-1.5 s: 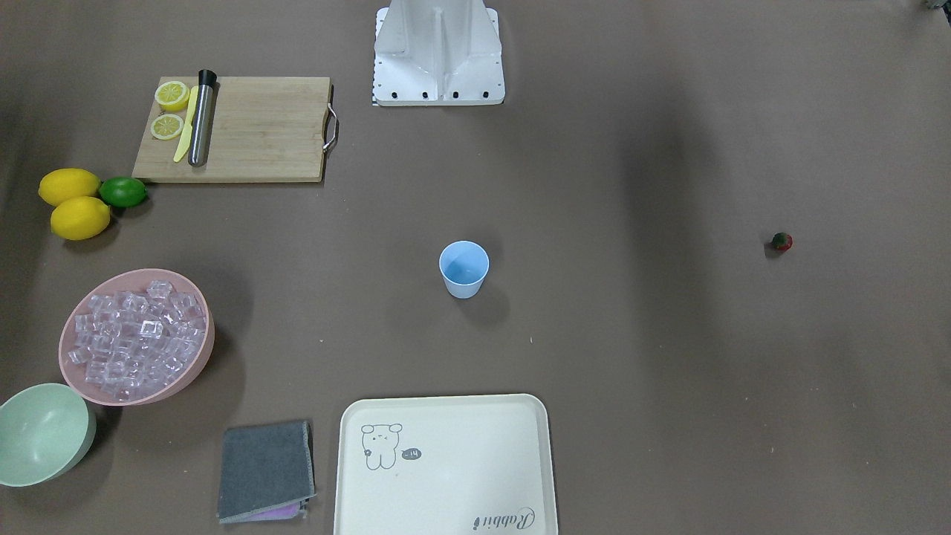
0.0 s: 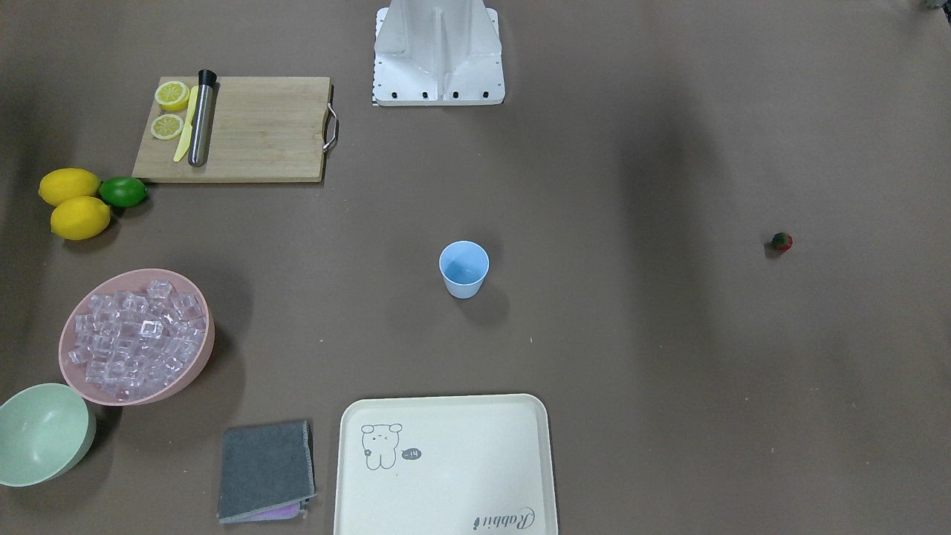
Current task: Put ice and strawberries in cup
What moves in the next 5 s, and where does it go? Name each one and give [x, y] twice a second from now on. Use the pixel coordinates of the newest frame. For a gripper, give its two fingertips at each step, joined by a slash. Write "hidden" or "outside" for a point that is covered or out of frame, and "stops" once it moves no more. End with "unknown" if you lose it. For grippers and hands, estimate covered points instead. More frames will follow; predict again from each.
robot's right gripper: outside outside outside outside outside outside [127, 265]/[56, 284] [163, 302]/[98, 326] [180, 310]/[124, 332] stops

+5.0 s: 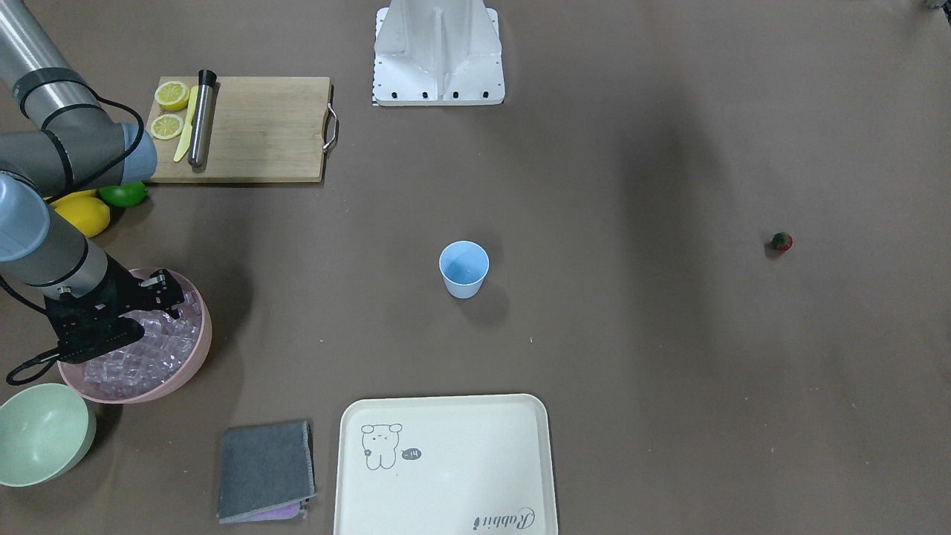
clear ice cube: [156, 318] [152, 323] [166, 320] [221, 300] [276, 280] [366, 258] [451, 240] [454, 253] [457, 266] [459, 275] [459, 275]
robot's right gripper: [176, 314]/[127, 332] [162, 322]/[141, 330] [157, 326]/[138, 333] [163, 320]/[144, 328] [265, 277]/[246, 285] [400, 239]/[383, 245] [463, 234]/[447, 238] [476, 241]/[455, 245] [486, 233]/[432, 242] [364, 239]/[299, 250] [232, 277]/[163, 310]

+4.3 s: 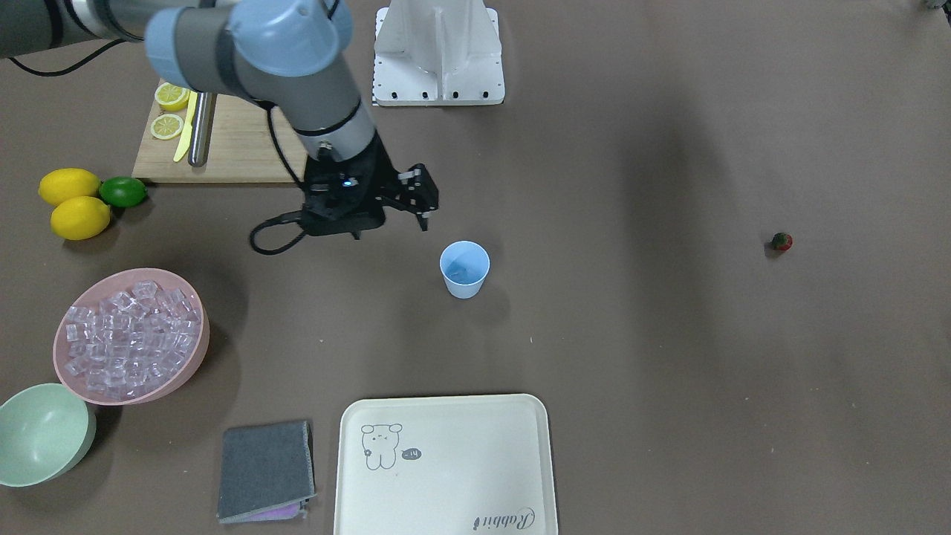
robot's right gripper: [422, 230]/[361, 238] [269, 264]/[200, 290] [183, 300]/[118, 343] [165, 318]/[109, 363] [180, 313]/[126, 354] [191, 311]/[139, 350] [193, 309]/[142, 347] [194, 312]/[145, 348] [191, 317]/[153, 345] [192, 317]/[155, 343] [185, 324]/[168, 336]

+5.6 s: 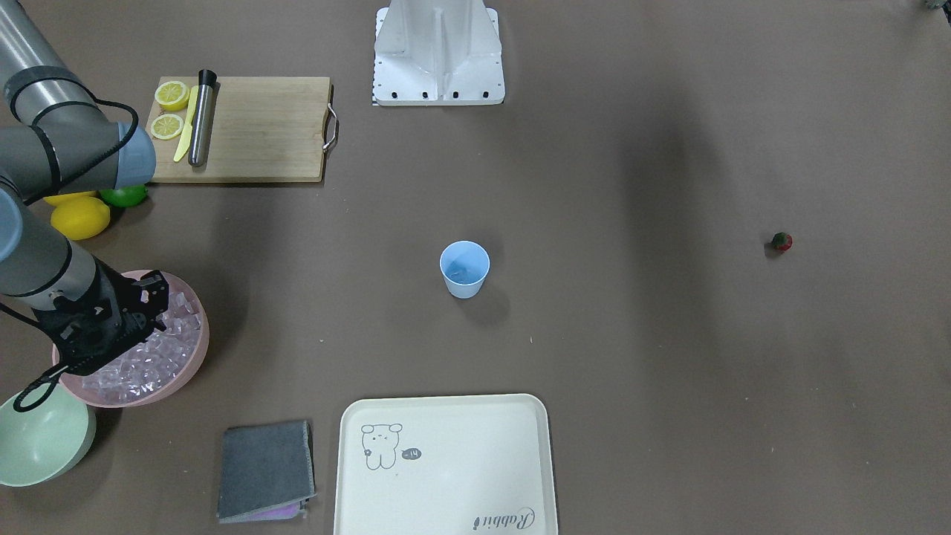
clear ice cube: [155, 328] [216, 289] [292, 259] [401, 248] [445, 250] [454, 260] [463, 269] stops
robot's right gripper: [161, 326]/[147, 335] [166, 297]/[150, 305] [316, 248]/[302, 254] [428, 243]/[415, 247] [465, 247]/[452, 250] [469, 255]/[445, 260] [462, 246]/[406, 255] [323, 256]/[256, 265] [135, 285]/[53, 297] [105, 358]/[25, 378] [133, 362]/[57, 383]

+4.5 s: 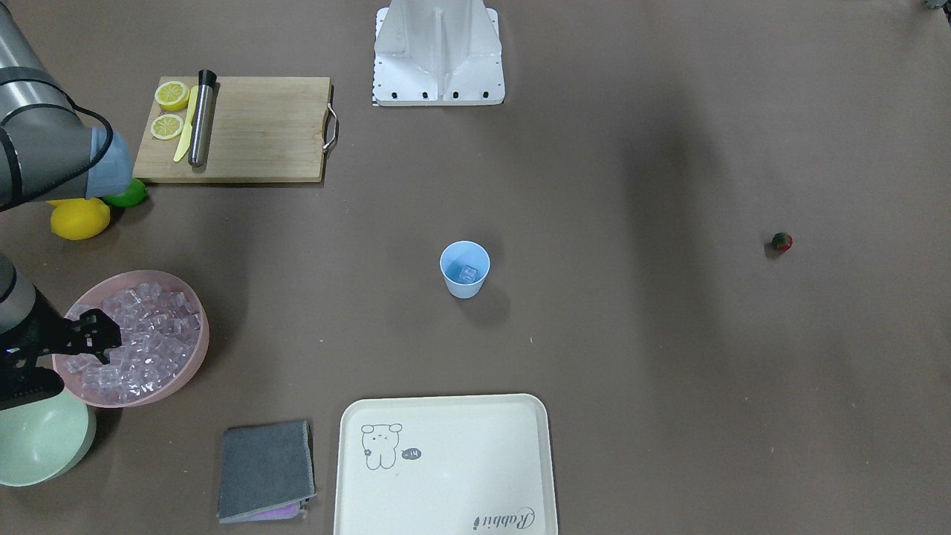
robot's right gripper: [104, 356]/[24, 375] [131, 363]/[54, 384] [147, 356]/[79, 376] [137, 363]/[81, 379] [137, 365]/[81, 381] [136, 367]/[88, 381] [134, 369]/[88, 382] [131, 370]/[87, 383] [118, 375]/[96, 381] [106, 377]/[86, 383] [98, 350]/[77, 356]

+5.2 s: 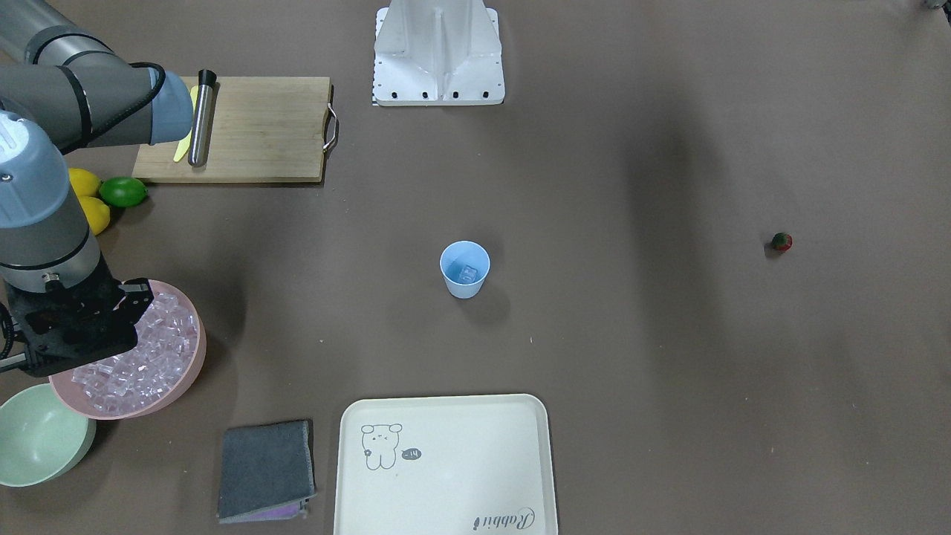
clear ice cube: hidden hidden [447, 253] [450, 258] [455, 265] stops
robot's left gripper: outside outside outside outside outside outside outside/[919, 215] [840, 239]/[790, 225] [807, 243]/[760, 230] [801, 249]/[761, 238] [788, 249]/[769, 243]
robot's right gripper: [117, 338]/[95, 344] [295, 287]/[277, 293] [439, 251]/[424, 256] [460, 260]/[445, 264] [464, 263]/[449, 267] [486, 246]/[435, 257] [385, 238]/[324, 253] [286, 252]/[225, 268] [278, 255]/[217, 270] stops

